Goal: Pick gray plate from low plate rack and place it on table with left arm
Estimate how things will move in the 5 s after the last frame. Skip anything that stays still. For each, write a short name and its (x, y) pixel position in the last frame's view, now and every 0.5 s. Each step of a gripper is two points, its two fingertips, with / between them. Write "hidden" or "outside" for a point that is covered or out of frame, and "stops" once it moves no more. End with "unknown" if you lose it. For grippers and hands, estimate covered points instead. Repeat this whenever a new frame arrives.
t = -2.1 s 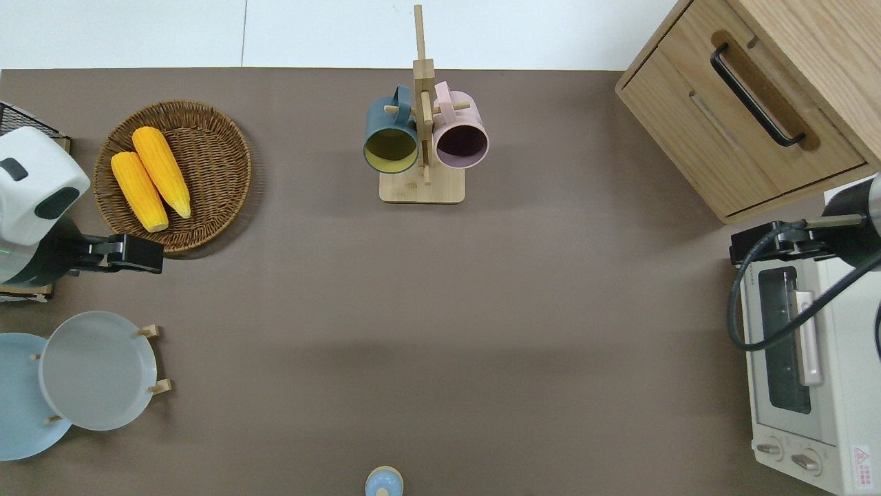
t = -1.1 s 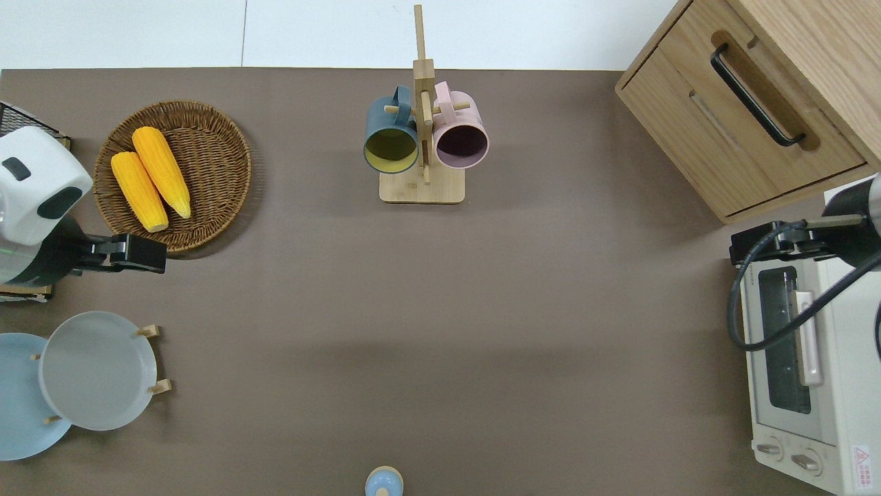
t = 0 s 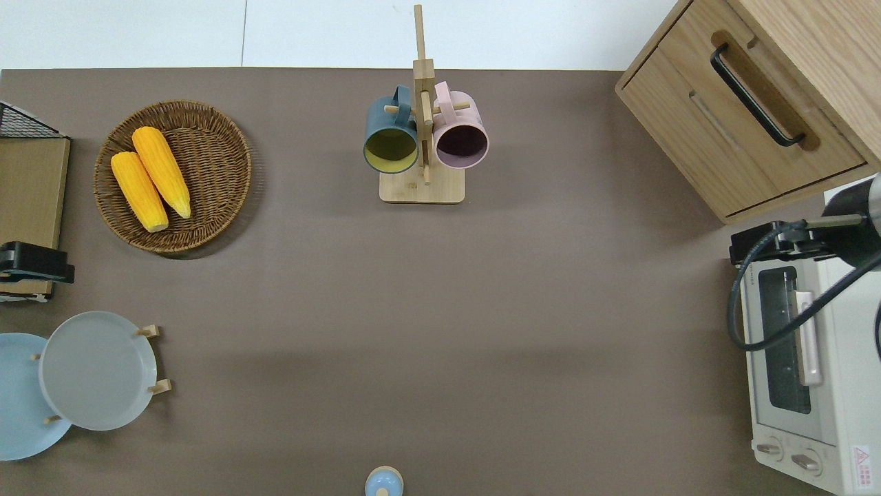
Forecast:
robot's left gripper: (70, 276)/outside (37, 303)/outside (38, 316)/outside (51, 331)/outside (60, 346)/outside (71, 363)/(2, 368) (86, 372)/(20, 377) (95, 373)/(32, 378) (83, 375)/(53, 377) (74, 375)/(69, 376) (69, 374)/(64, 375)

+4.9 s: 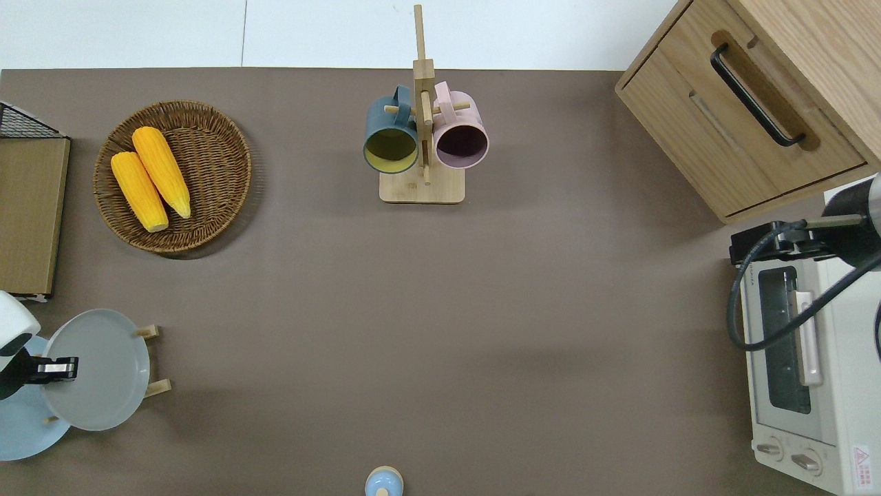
gray plate: (95, 369) (62, 376) (38, 392) (88, 388) (149, 375) (211, 362) (243, 365) (274, 369) (291, 371) (300, 371) (307, 370)
robot's left gripper: (71, 375)/(66, 375) (36, 381)/(31, 381) (1, 399)/outside (54, 395)/(50, 396) (117, 390)/(113, 391) (187, 368)/(184, 368) (235, 363)/(232, 363) (259, 372)/(257, 373) (269, 375)/(266, 375) (275, 375)/(267, 376) (282, 374)/(250, 375)

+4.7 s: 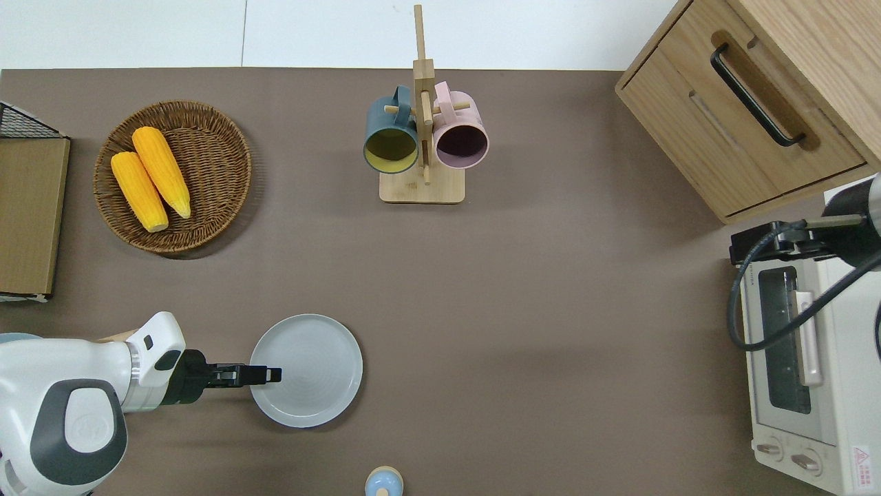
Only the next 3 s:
robot's left gripper: (279, 375)/(260, 376) (279, 369)/(246, 369) (249, 348)/(207, 349) (191, 337)/(136, 337) (126, 344)/(58, 343) (110, 353)/(34, 345) (120, 323)/(48, 314)

